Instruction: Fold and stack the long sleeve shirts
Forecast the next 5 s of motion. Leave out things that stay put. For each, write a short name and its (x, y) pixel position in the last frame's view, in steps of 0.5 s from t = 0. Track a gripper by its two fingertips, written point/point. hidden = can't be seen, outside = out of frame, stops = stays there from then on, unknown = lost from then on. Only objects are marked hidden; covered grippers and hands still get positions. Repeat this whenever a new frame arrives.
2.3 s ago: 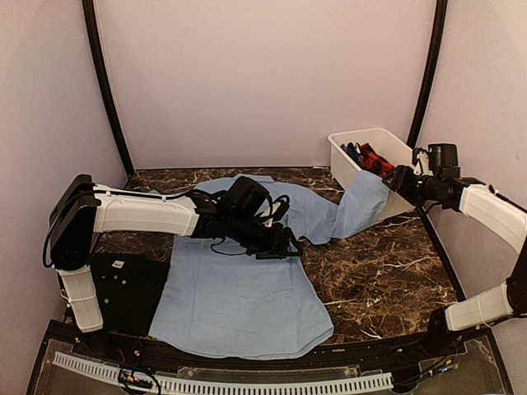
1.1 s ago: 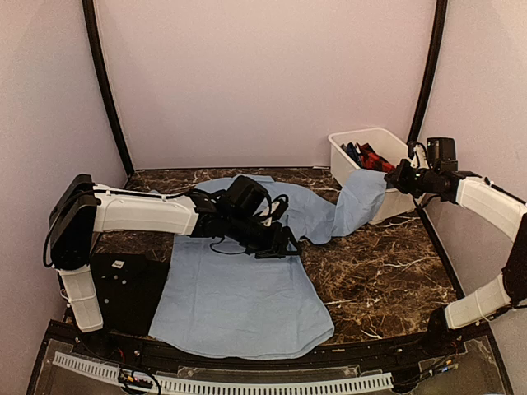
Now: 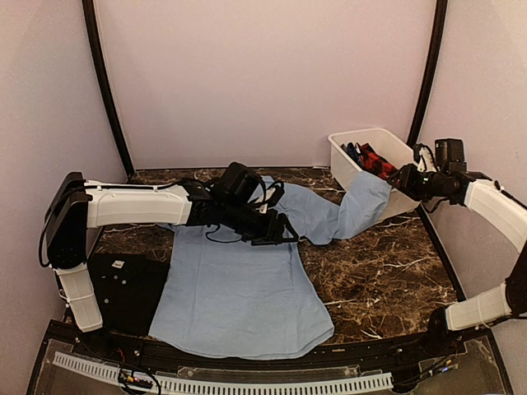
light blue long sleeve shirt: (249, 263) (249, 263) (249, 263) (248, 263) (243, 265) (238, 268) stops
robot's left gripper: (282, 242)/(297, 239) (282, 241)/(297, 239) (281, 243)/(296, 241) (279, 236)/(293, 234) (275, 213)/(290, 213) (254, 215)/(269, 216) (265, 251)/(281, 255) (273, 262)/(288, 264) (278, 264)/(290, 264) (284, 268)/(290, 268) (298, 259)/(298, 259)
robot's right gripper: (389, 180)/(397, 185) (387, 181)/(395, 187) (382, 180)/(389, 185) (383, 176)/(383, 176) (341, 187)/(341, 187) (310, 294)/(314, 292) (319, 269)/(330, 265) (323, 264)/(335, 261) (327, 262)/(339, 259) (330, 258)/(343, 256) (336, 252)/(350, 251)

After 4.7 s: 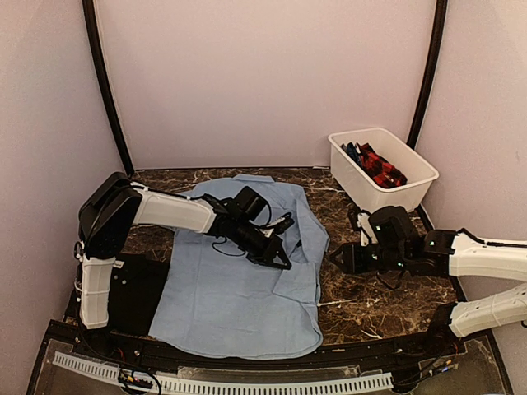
light blue long sleeve shirt: (236, 268) (239, 267) (241, 259) (240, 254) (240, 255) (240, 257) (242, 263) stops
robot's left gripper: (289, 268)/(290, 268) (313, 220)/(314, 220) (310, 133)/(310, 133) (300, 90)/(300, 90) (296, 86)/(297, 86) (280, 91)/(281, 91) (246, 113)/(247, 113) (240, 141)/(241, 140) (239, 143)/(240, 142) (243, 147)/(244, 147) (242, 135)/(243, 135)
robot's right gripper: (331, 257)/(344, 255) (344, 245)/(359, 246) (346, 229)/(360, 232) (307, 220)/(322, 223) (279, 215)/(293, 219) (306, 208)/(319, 214) (312, 210)/(328, 216) (317, 227)/(337, 231) (328, 291)/(346, 293) (333, 325)/(346, 325) (333, 322)/(333, 322)

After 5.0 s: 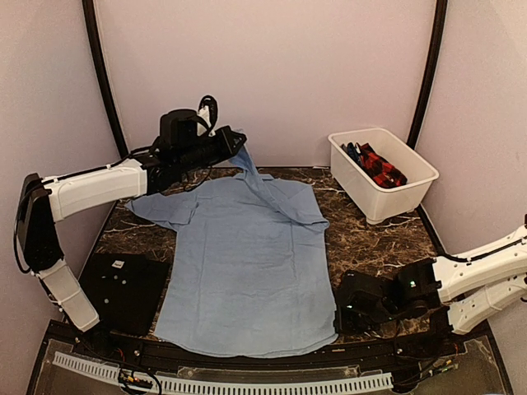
light blue long sleeve shirt: (240, 265) (234, 262) (224, 262) (222, 263) (221, 265) (221, 267) stops
robot's left gripper: (243, 138)/(244, 138) (208, 115)/(209, 114) (184, 109)/(184, 109) (181, 100)/(181, 100) (180, 119)/(181, 119) (180, 147)/(180, 147) (178, 164)/(178, 164) (194, 181)/(194, 181) (215, 202)/(215, 202) (239, 237)/(240, 237) (253, 257)/(254, 257)
robot's right gripper: (335, 323)/(335, 323) (298, 319)/(298, 319) (275, 327)/(275, 327) (260, 327)/(260, 327) (257, 333)/(257, 333) (249, 303)/(265, 300) (272, 205)/(278, 206) (257, 203)/(259, 204) (258, 208)/(261, 209) (257, 197)/(263, 200) (273, 189)/(281, 191)

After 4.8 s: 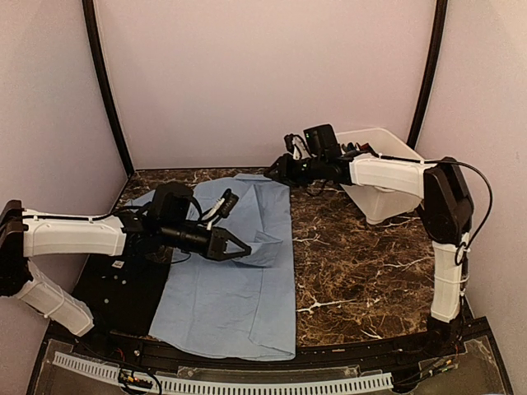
robot's left gripper: (250, 252)/(250, 252) (257, 279)/(258, 279) (248, 286)/(258, 290) (234, 276)/(248, 278) (233, 285)/(239, 284) (235, 293)/(241, 292) (234, 291)/(240, 291) (236, 266)/(243, 265) (239, 253)/(246, 252) (237, 233)/(244, 231) (242, 228)/(248, 227)
robot's right gripper: (266, 175)/(273, 178) (275, 221)/(286, 222) (274, 275)/(286, 273) (264, 307)/(278, 304) (261, 313)/(275, 310) (255, 314)/(268, 312) (262, 310)/(263, 310) (271, 319)/(271, 319) (272, 326)/(280, 325) (279, 297)/(290, 297) (266, 271)/(274, 271)

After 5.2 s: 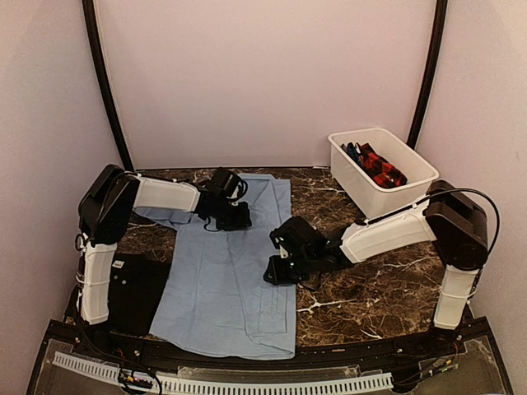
light blue long sleeve shirt: (222, 268) (239, 266) (261, 267) (261, 267) (261, 267) (261, 267) (261, 267) (261, 267) (261, 267) (263, 268) (268, 270)
robot's left gripper: (245, 226)/(251, 225) (263, 226)/(269, 224) (272, 224)/(279, 222) (246, 208)/(256, 204) (207, 211)/(222, 208) (206, 220)/(222, 218) (207, 225)/(217, 224) (210, 224)/(210, 224) (209, 218)/(209, 218) (225, 214)/(225, 214) (254, 243)/(254, 243)
robot's right gripper: (265, 277)/(273, 277) (286, 275)/(293, 274) (309, 273)/(317, 272) (307, 257)/(315, 257) (320, 238)/(330, 238) (323, 241)/(333, 242) (317, 245)/(327, 246) (316, 246)/(325, 247) (314, 246)/(323, 248) (290, 234)/(303, 237) (265, 234)/(281, 242)

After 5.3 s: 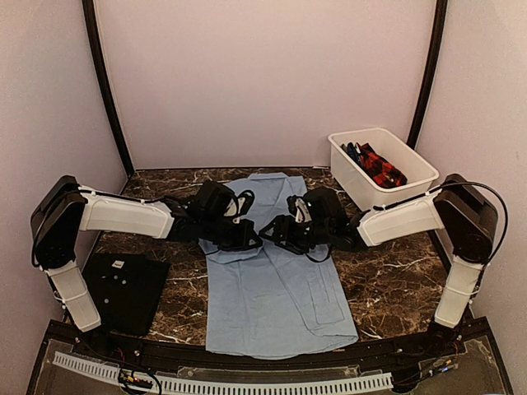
robot's left gripper: (262, 244)/(262, 244) (266, 249)/(267, 249) (257, 249)/(265, 248) (239, 238)/(250, 237) (239, 247)/(259, 254) (238, 241)/(262, 253) (243, 232)/(256, 239) (255, 226)/(256, 226) (266, 234)/(266, 235) (264, 259)/(264, 260) (250, 253)/(250, 254)
robot's right gripper: (260, 235)/(275, 243) (261, 240)/(269, 245) (264, 235)/(264, 235) (262, 222)/(262, 222) (256, 226)/(256, 226) (256, 225)/(256, 225) (259, 224)/(259, 225) (266, 212)/(278, 221) (299, 199)/(314, 193) (277, 229)/(290, 208) (262, 263)/(271, 238)

